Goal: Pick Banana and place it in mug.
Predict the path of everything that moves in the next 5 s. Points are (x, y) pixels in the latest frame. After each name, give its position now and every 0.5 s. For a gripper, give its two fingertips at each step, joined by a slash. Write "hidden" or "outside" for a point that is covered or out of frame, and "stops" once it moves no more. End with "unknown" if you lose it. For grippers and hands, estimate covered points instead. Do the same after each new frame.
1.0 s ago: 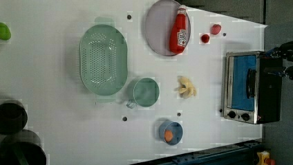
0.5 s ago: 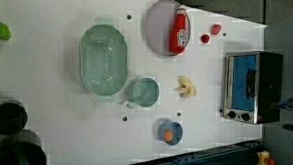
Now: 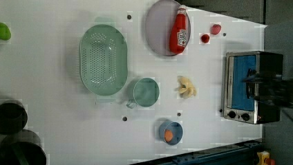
peeled toy banana: (187, 87) (187, 87) (186, 86) (185, 84) (191, 81) (224, 78) (245, 77) (211, 86) (173, 97) (157, 98) (151, 95)
black robot gripper: (241, 81)/(253, 98) (200, 94)/(213, 103) (189, 86)/(202, 93) (179, 87)/(190, 91) (182, 84)/(192, 87) (214, 83)/(224, 86) (233, 82)/(244, 86) (199, 90)/(209, 93) (161, 99)/(170, 101) (174, 96)/(184, 102) (212, 89)/(223, 101)

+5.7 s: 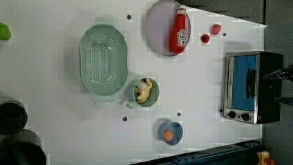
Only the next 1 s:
black robot gripper: (262, 78)/(275, 100) (265, 82)/(279, 104) (268, 85)/(282, 108)

